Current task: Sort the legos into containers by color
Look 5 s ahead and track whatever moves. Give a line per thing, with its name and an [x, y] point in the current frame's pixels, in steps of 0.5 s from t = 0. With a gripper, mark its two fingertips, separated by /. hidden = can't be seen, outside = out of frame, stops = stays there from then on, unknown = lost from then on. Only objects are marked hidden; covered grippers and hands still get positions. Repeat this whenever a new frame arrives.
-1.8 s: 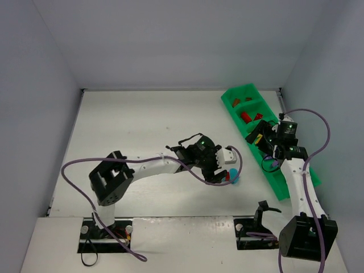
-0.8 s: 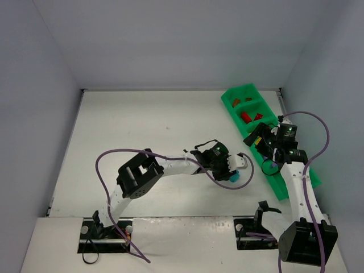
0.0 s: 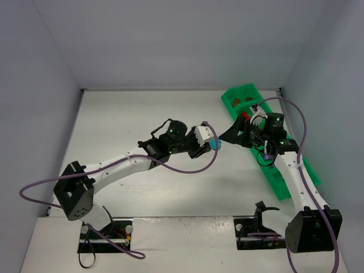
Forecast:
rounded turquoise lego piece: [215, 144] [212, 140] [208, 142] [208, 143] [210, 142] [212, 141] hidden hidden hidden [283, 180] [283, 181]
robot's left gripper: [208, 143]/[211, 149] [205, 140]/[208, 146] [201, 144]/[203, 150] [201, 144]/[204, 150] [202, 143]/[204, 149] [203, 142]/[206, 147] [195, 146]/[198, 151] [195, 143]/[198, 148] [194, 141]/[197, 147] [194, 141]/[197, 147] [199, 136]/[202, 142]
robot's right gripper: [219, 137]/[231, 140] [216, 133]/[227, 136] [216, 132]/[228, 135] [210, 136]/[217, 136] [206, 140]/[211, 139] [210, 138]/[213, 138] [231, 132]/[236, 133] [281, 148]/[288, 154] [293, 165]/[298, 171] [290, 158]/[301, 173] [244, 127]/[256, 134]

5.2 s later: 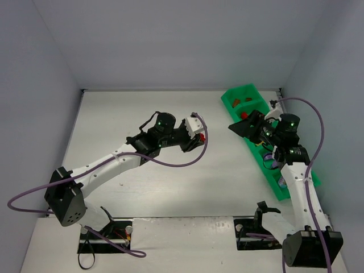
red lego brick: [202, 138] [205, 138] hidden hidden [205, 138] [205, 138] [207, 138] [215, 132] [227, 121] hidden [243, 115]
small light blue lego brick: hidden hidden hidden hidden [200, 139] [200, 139] hidden [196, 138] [193, 141] [186, 143] [182, 145]
robot's left gripper: [201, 136]/[204, 142] [205, 136]/[208, 143] [206, 135]/[208, 141] [206, 133]/[209, 140] [198, 130]/[205, 147] [199, 131]/[205, 145] [202, 136]/[205, 143] [202, 137]/[205, 143] [191, 138]/[195, 144] [184, 141]/[188, 146] [180, 143]/[184, 148]
robot's right gripper: [230, 126]/[240, 130] [207, 131]/[214, 132] [203, 134]/[209, 135] [203, 135]/[206, 135] [203, 135]/[206, 135] [203, 135]/[206, 135] [203, 135]/[206, 135] [205, 135]/[208, 135] [230, 115]/[235, 116] [254, 110]/[261, 112] [243, 105]/[257, 109]

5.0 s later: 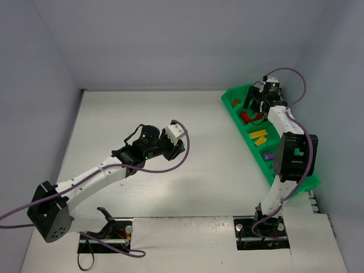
small light blue lego brick: [182, 146] [189, 137] [192, 135] hidden hidden hidden [232, 131] hidden hidden hidden hidden
robot's left gripper: [180, 143]/[184, 148] [188, 135]/[191, 141] [191, 132]/[194, 138] [194, 132]/[197, 138] [195, 133]/[198, 139] [192, 129]/[199, 142] [179, 125]/[193, 138] [168, 126]/[184, 139] [166, 127]/[181, 140] [165, 127]/[181, 139] [158, 123]/[176, 132]
robot's right gripper: [244, 105]/[259, 109] [204, 121]/[212, 120] [199, 128]/[205, 126] [193, 133]/[199, 131] [191, 134]/[195, 133] [192, 135]/[195, 134] [237, 129]/[243, 131] [284, 146]/[290, 152] [296, 163]/[302, 172] [289, 151]/[301, 167] [239, 118]/[260, 124]

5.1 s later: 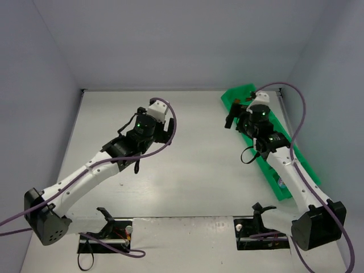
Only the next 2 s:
robot's left gripper: [152, 122]/[171, 129] [125, 132]/[147, 133] [119, 138]/[141, 138] [120, 142]/[142, 142] [115, 148]/[137, 144]
robot's right gripper: [226, 118]/[249, 121] [191, 131]/[212, 124] [196, 136]/[217, 128] [202, 140]/[222, 131] [205, 142]/[225, 131]

